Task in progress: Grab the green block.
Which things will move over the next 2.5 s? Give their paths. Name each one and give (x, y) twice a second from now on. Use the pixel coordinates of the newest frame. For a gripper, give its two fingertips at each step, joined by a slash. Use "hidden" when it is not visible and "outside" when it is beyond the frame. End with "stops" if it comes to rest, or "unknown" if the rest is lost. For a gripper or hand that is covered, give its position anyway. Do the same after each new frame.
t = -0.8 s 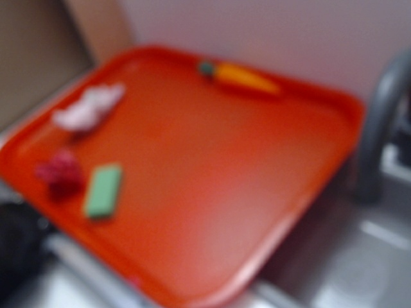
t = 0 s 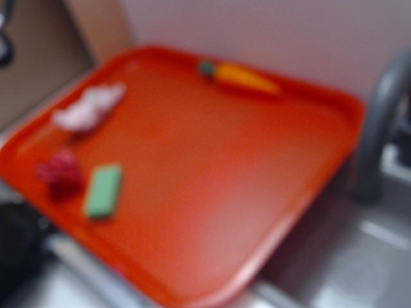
green block: (103, 191) (103, 191) (103, 191) (107, 193) (112, 196) (91, 147)
black robot gripper: outside (31, 121)/(63, 110) (68, 170)/(121, 165) (81, 192)/(127, 194) (96, 199)/(127, 203) (75, 146)/(105, 153)

